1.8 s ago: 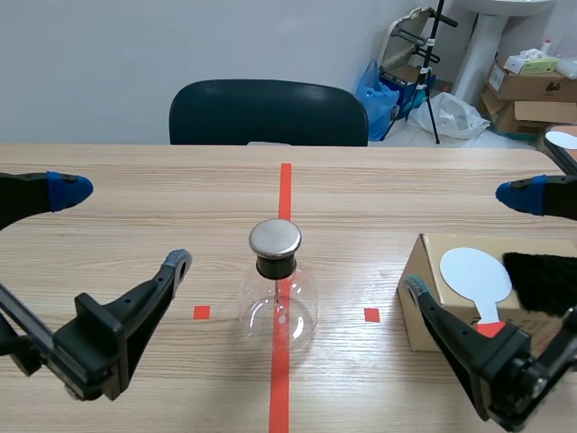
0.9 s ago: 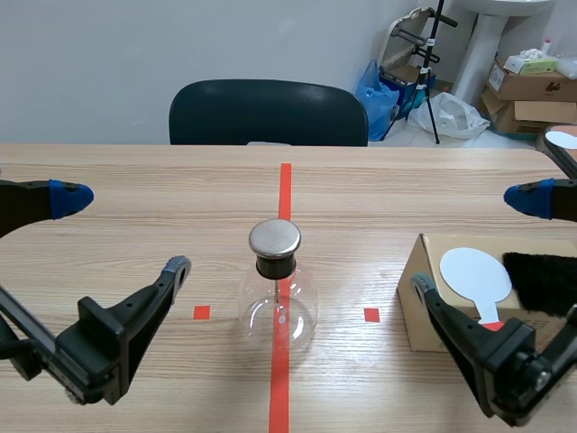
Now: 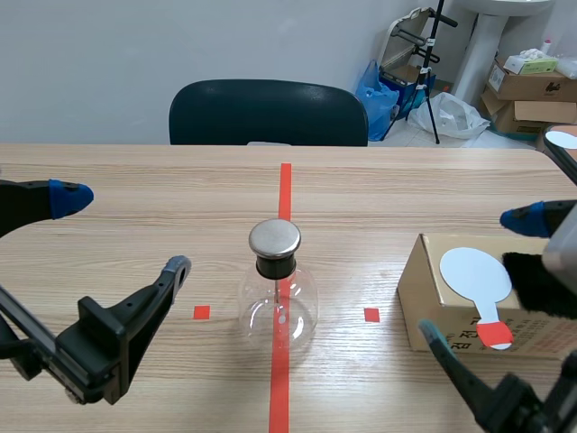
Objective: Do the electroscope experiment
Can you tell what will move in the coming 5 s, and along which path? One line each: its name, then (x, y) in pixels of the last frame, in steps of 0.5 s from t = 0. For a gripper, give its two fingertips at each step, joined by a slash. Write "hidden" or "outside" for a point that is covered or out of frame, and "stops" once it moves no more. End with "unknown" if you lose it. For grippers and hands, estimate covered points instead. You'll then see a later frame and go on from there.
robot's right gripper: (426, 337)/(500, 238) outside/(532, 301) outside (510, 428)/(560, 340) (493, 385)/(542, 313) (471, 353)/(514, 287) (463, 354)/(504, 288) (465, 348)/(497, 295) (482, 322)/(483, 322) stops

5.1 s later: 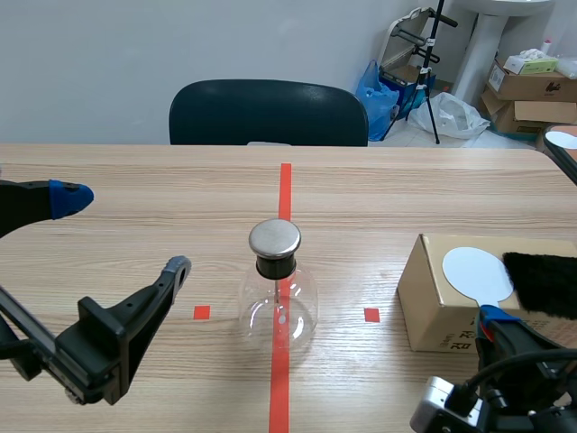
white plastic paddle with red tape: (481, 286) (481, 286) (481, 286) (481, 286) (481, 286) (481, 286) (480, 286) (486, 253) (454, 229) (420, 215) (399, 214)
robot's left gripper: (95, 200)/(182, 257) (95, 200)/(182, 257) (95, 200)/(182, 257) (95, 200)/(182, 257) (95, 200)/(182, 256) (95, 200)/(182, 256) (150, 240)/(162, 249) (177, 309)/(177, 309) (210, 333)/(210, 333) (239, 325)/(239, 325) (247, 319)/(247, 319)
robot's right gripper: (485, 322)/(485, 321) (485, 322)/(485, 321) (485, 322)/(485, 321) (485, 322)/(485, 321) (485, 322)/(485, 321) (485, 322)/(485, 321) (481, 322)/(482, 321) (499, 285)/(500, 284) (450, 271)/(450, 270) (410, 243)/(410, 242) (395, 251)/(396, 250)

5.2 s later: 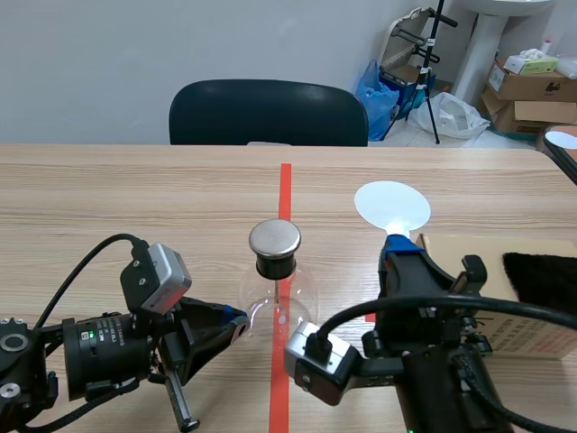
white plastic paddle with red tape: (393, 216) (389, 219) (389, 219) (389, 219) (389, 219) (389, 219) (389, 219) (389, 219) (370, 222) (345, 225) (302, 236)
robot's left gripper: (247, 320)/(247, 320) (247, 321)/(247, 321) (247, 321)/(247, 321) (247, 321)/(247, 321) (247, 321)/(247, 321) (247, 319)/(247, 319) (246, 312)/(246, 312) (244, 310)/(244, 310) (234, 305)/(234, 305) (229, 299)/(229, 299) (229, 299)/(229, 299)
robot's right gripper: (391, 252)/(392, 251) (388, 255)/(388, 254) (388, 255)/(388, 254) (388, 255)/(388, 254) (388, 255)/(388, 254) (388, 255)/(388, 254) (388, 255)/(388, 254) (388, 255)/(388, 254) (392, 255)/(392, 254) (355, 260)/(355, 259) (304, 277)/(304, 276)

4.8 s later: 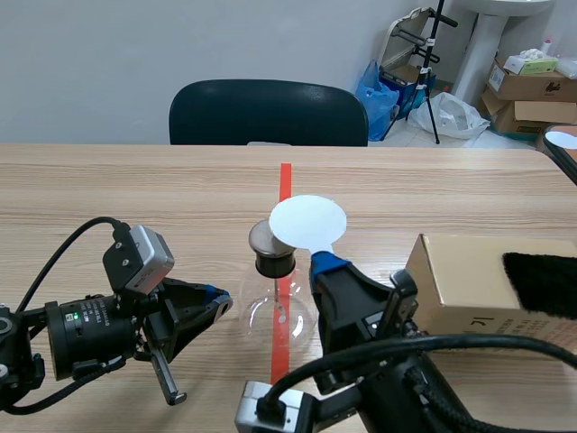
white plastic paddle with red tape: (311, 233) (288, 240) (287, 241) (306, 235) (339, 227) (404, 220) (431, 221) (387, 224) (308, 234) (288, 240) (287, 241)
robot's right gripper: (318, 271)/(319, 270) (299, 280)/(299, 279) (298, 280)/(298, 279) (298, 280)/(298, 279) (346, 262)/(347, 261) (406, 254)/(407, 253) (429, 254)/(429, 254) (402, 254)/(402, 253) (313, 273)/(313, 273) (298, 280)/(298, 279) (298, 280)/(298, 279)

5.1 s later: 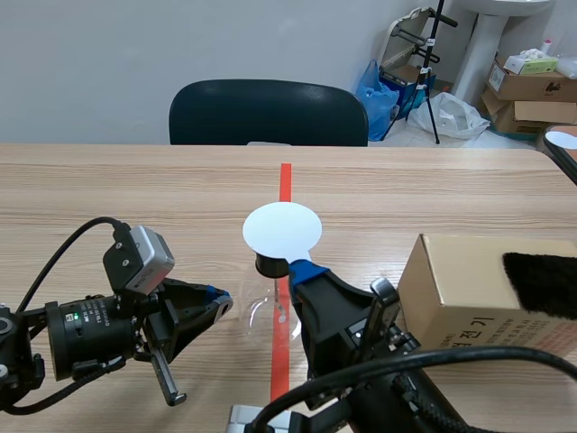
white plastic paddle with red tape: (287, 241) (332, 227) (390, 224) (437, 221) stops
robot's right gripper: (298, 280)/(298, 279) (335, 265)/(335, 265) (412, 255)/(413, 254) (431, 255)/(431, 254) stops

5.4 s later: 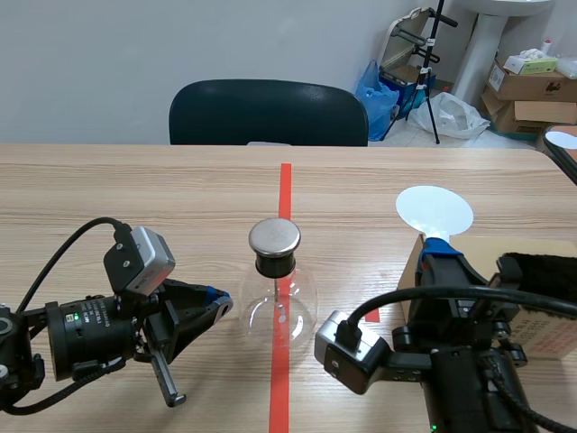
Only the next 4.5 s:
white plastic paddle with red tape: (435, 221) (423, 217) (469, 226) (551, 241) (575, 280) (575, 285) (574, 299) (560, 304) (575, 309) (575, 309)
robot's left gripper: (230, 301)/(230, 301) (230, 301)/(230, 301) (192, 335)/(192, 335) (107, 395)/(107, 395) (80, 284)/(71, 430) (74, 264)/(61, 412) (73, 259)/(66, 403) stops
robot's right gripper: (429, 255)/(429, 254) (419, 251)/(419, 250) (467, 260)/(468, 259) (554, 275)/(555, 274) outside outside outside (569, 344)/(569, 343) (571, 353)/(572, 352) outside

